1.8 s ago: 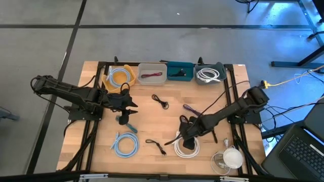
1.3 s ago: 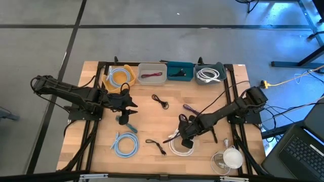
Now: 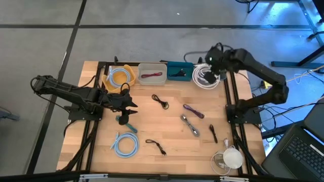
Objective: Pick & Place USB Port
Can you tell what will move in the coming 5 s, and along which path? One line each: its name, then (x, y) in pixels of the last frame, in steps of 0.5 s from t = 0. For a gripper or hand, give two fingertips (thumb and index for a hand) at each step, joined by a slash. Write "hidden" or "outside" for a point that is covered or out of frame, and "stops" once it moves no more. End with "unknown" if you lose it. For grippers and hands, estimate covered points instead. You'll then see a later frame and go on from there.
white coiled cable: (206, 76) (209, 70) (207, 72) stops
purple bundled cable: (193, 111) (193, 111) (193, 111) (193, 111) (193, 111) (193, 111) (193, 111) (193, 111) (193, 111) (194, 112) (189, 107)
robot's left gripper: (138, 107)/(138, 112) (138, 107)/(138, 112) (138, 107)/(138, 112) (138, 107)/(138, 112) (138, 107)/(138, 112) (138, 107)/(138, 112) (139, 107)/(139, 112) (140, 107)/(140, 112) (142, 104)/(142, 109) (142, 105)/(142, 109) (143, 100)/(144, 105)
robot's right gripper: (214, 68)/(214, 68) (217, 64)/(217, 64) (214, 66)/(214, 65) (213, 67)/(213, 67) (211, 66)/(214, 63) (206, 65)/(208, 62) (195, 99)/(196, 96) (196, 108)/(198, 105) (192, 112)/(194, 108) (192, 113)/(193, 111) (192, 109)/(193, 108)

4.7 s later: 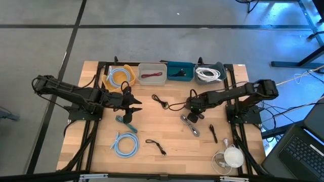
purple bundled cable: (194, 112) (185, 103) (175, 100) (168, 102) (167, 102) (166, 103) (156, 88) (148, 74) (149, 75) hidden hidden
robot's left gripper: (142, 104)/(142, 109) (148, 98)/(148, 103) (159, 93)/(158, 98) (168, 94)/(167, 101) (167, 100)/(167, 102) (167, 101)/(167, 101) (164, 83)/(164, 84) (155, 69)/(155, 70) (155, 74)/(155, 74) (153, 70)/(154, 75) (156, 83)/(155, 89)
robot's right gripper: (192, 112)/(192, 111) (186, 105)/(186, 105) (173, 101)/(173, 100) (166, 102)/(166, 102) (165, 102)/(165, 101) (167, 102)/(168, 96) (194, 92)/(199, 85) stops

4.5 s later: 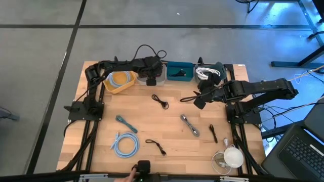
black bundled cable: (160, 102) (160, 102) (160, 102) (161, 102) (167, 100) (178, 89) (177, 85) (175, 84) (175, 86) (176, 86) (188, 80)
robot's left gripper: (153, 70)/(154, 75) (156, 83)/(155, 89) (161, 97)/(158, 102) (160, 100)/(158, 104) (165, 101)/(164, 101) (181, 89)/(180, 89) (177, 83)/(177, 84) (177, 85)/(177, 85) (177, 88)/(177, 88) (177, 88)/(176, 88) (177, 83)/(173, 89)
robot's right gripper: (194, 92)/(199, 84) (194, 92)/(199, 84) (194, 92)/(199, 84) (194, 92)/(199, 84) (194, 92)/(199, 84) (193, 94)/(198, 86) (190, 96)/(194, 87) (180, 92)/(183, 84) (174, 88)/(177, 81) (173, 85)/(174, 84) (185, 80)/(186, 79)

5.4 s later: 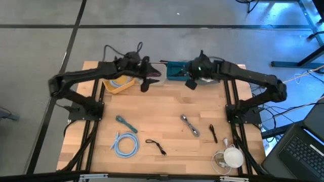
black bundled cable: (187, 72) (180, 71) (179, 73) (179, 73) (179, 73) (179, 73) hidden hidden hidden hidden hidden
hand on the right: outside outside (198, 179)/(197, 170) (199, 178)/(198, 166) (199, 177)/(198, 163) outside outside outside outside outside outside
robot's left gripper: (160, 73)/(160, 81) (149, 77)/(149, 86) (147, 79)/(147, 87) (147, 79)/(146, 87) (146, 80)/(146, 88) (135, 98)/(134, 106) (124, 123)/(124, 130) (124, 127)/(125, 134) (125, 130)/(126, 138) (125, 130)/(126, 137) (125, 133)/(125, 134)
robot's right gripper: (188, 71)/(188, 70) (180, 64)/(180, 63) (180, 70)/(180, 69) (181, 71)/(181, 70) (178, 69)/(181, 64) (170, 75)/(172, 70) (174, 88)/(175, 82) (173, 87)/(174, 82) (171, 86)/(172, 80) stops

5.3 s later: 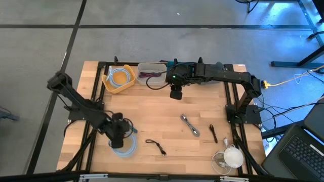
light blue coiled cable: (124, 144) (126, 96) (122, 74) (121, 73) (121, 76) stops
robot's left gripper: (125, 132)/(125, 133) (125, 85)/(126, 86) (113, 62)/(113, 62) (113, 64)/(113, 65) (115, 69)/(116, 70) (114, 66)/(117, 70) (116, 71)/(119, 75) (122, 76)/(125, 81) (128, 101)/(128, 106) (130, 106)/(131, 111) (131, 102)/(131, 107)
robot's right gripper: (170, 86)/(171, 80) (168, 85)/(169, 79) (168, 85)/(169, 79) (168, 85)/(169, 79) (169, 85)/(170, 80) (170, 86)/(171, 80) (170, 86)/(171, 80) (176, 90)/(177, 85) (175, 119)/(175, 113) (169, 134)/(170, 128) (167, 142)/(168, 136)

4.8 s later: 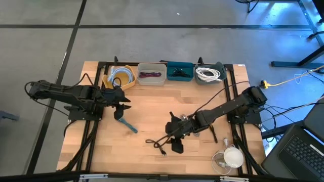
black bundled cable: (156, 146) (156, 146) (156, 146) (156, 147) (155, 146) (157, 140) (160, 134) (164, 119) (165, 114) (165, 114) (171, 110)
robot's left gripper: (131, 102)/(131, 107) (137, 112)/(136, 117) (148, 134)/(146, 140) (150, 139)/(148, 145) (151, 137)/(149, 142) (149, 142)/(149, 142) (156, 132)/(156, 132) (159, 109)/(159, 109) stops
robot's right gripper: (166, 143)/(167, 137) (182, 124)/(184, 118) (188, 120)/(190, 114) (187, 120)/(189, 114) (186, 120)/(188, 114) (186, 119)/(188, 114) (184, 120)/(187, 114) (169, 127)/(170, 121) (165, 119)/(167, 113) (165, 118)/(167, 112) (167, 114)/(168, 114)

